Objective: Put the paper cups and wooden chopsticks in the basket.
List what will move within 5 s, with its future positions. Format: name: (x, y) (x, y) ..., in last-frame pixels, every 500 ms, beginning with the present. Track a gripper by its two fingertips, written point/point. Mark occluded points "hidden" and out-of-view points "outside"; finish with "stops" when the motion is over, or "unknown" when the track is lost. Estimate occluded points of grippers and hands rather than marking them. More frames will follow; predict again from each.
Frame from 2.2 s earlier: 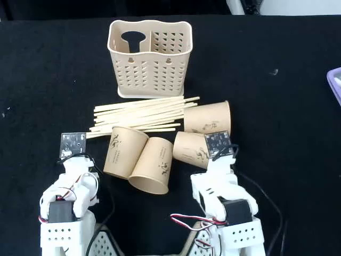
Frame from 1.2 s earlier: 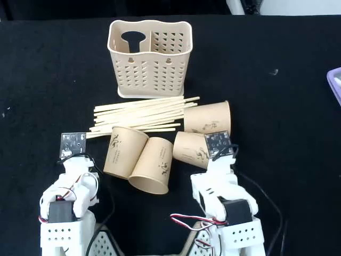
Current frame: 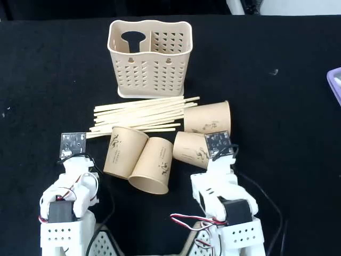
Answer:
brown paper cup: (208, 118) (208, 118) (208, 118) (208, 118) (208, 118) (208, 118) (208, 118) (216, 115) (245, 77) (225, 30) (194, 19)
right gripper: (213, 162)/(217, 161) (217, 139)/(229, 137) (221, 116)/(241, 114) (235, 102)/(256, 104) (232, 112)/(252, 110) (228, 114)/(247, 109) (221, 117)/(236, 111) (229, 114)/(235, 110) (253, 79)/(257, 76) (232, 36)/(237, 32) (204, 25)/(207, 21)

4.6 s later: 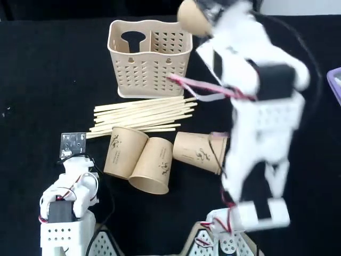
brown paper cup: (214, 17) (186, 20) (177, 31) (171, 30) (171, 30) (170, 34) (169, 38) (168, 42) stops
left gripper: (80, 163)/(84, 163) (80, 163)/(84, 163) (80, 163)/(84, 163) (80, 163)/(84, 163) (80, 163)/(84, 163) (80, 163)/(84, 163) (80, 163)/(84, 163) (80, 163)/(84, 163) (49, 153)/(54, 150) (48, 149)/(64, 143) (59, 148)/(91, 141)
right gripper: (223, 24)/(226, 20) (197, 26)/(200, 22) (187, 33)/(190, 29) (180, 29)/(186, 22) (183, 10)/(197, 3) (197, 13)/(213, 8) (212, 16)/(230, 13) (226, 19)/(246, 18) (249, 64)/(271, 63) (243, 123)/(262, 117) (222, 147)/(240, 139)

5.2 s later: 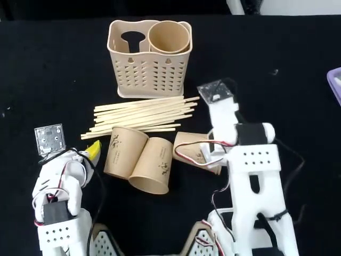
nested brown paper cups: (200, 152) (200, 152) (206, 143) (245, 88) (252, 32) (212, 21) (193, 25) (181, 30) (171, 36) stops
right gripper: (216, 146)/(233, 138) (213, 152)/(227, 145) (212, 150)/(218, 147) (248, 100)/(253, 97) (256, 47)/(261, 43) (219, 31)/(222, 27) (198, 31)/(201, 28) (186, 34)/(189, 30) (181, 33)/(192, 23) (183, 43)/(198, 30) (166, 118)/(181, 100)

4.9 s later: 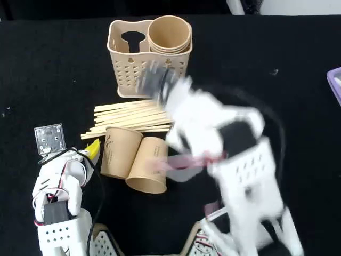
brown paper cup: (149, 165) (148, 165) (148, 165) (153, 163) (160, 159) (184, 119) (192, 41) (182, 26) (169, 29) (169, 31) (172, 33)
left gripper: (61, 148)/(99, 139) (52, 147)/(90, 134) (48, 146)/(86, 132) stops
right gripper: (167, 109)/(182, 93) (161, 151)/(176, 131) (152, 173)/(165, 152) (156, 169)/(163, 158) (169, 154)/(173, 150) (195, 113)/(200, 106) (206, 33)/(213, 28) (198, 20)/(205, 17) (186, 26)/(193, 24) (186, 28)/(193, 26) (189, 29)/(195, 27)

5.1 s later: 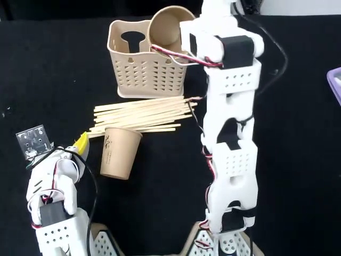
brown paper cup: (173, 33) (174, 31) (176, 27) (176, 27) (176, 26) (172, 24) (169, 34) stops
brown paper cup: (119, 153) (119, 153) (119, 153) (119, 153) (119, 153) (119, 153) (119, 153) (119, 153) (119, 153) (119, 153) (145, 161)
left gripper: (47, 146)/(86, 132) (47, 146)/(86, 132) (47, 146)/(86, 132) (47, 146)/(86, 132) (47, 146)/(86, 132) (47, 146)/(86, 132) (47, 146)/(86, 132) (48, 145)/(86, 136) (51, 150)/(89, 141) (55, 155)/(91, 145) (83, 160)/(117, 163)
right gripper: (190, 29)/(196, 28) (188, 24)/(194, 22) (188, 16)/(193, 13) (187, 11)/(193, 9) (186, 12)/(192, 10) (180, 7)/(192, 3) (194, 8)/(210, 4) (253, 11)/(273, 11) (209, 71)/(226, 62) (166, 131)/(180, 113) (188, 133)/(204, 117)

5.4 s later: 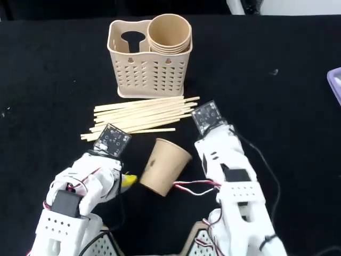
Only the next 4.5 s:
left gripper: (106, 164)/(137, 178) (104, 164)/(136, 175) (103, 163)/(135, 173) (102, 163)/(135, 173) (102, 163)/(135, 173) (102, 163)/(135, 173) (101, 162)/(134, 172) stops
right gripper: (207, 135)/(223, 119) (191, 144)/(207, 128) (175, 152)/(190, 136) (170, 154)/(185, 138) (174, 151)/(189, 135) (168, 158)/(184, 141) (168, 159)/(186, 140) (167, 160)/(187, 140) (167, 161)/(188, 139) (174, 155)/(199, 136)

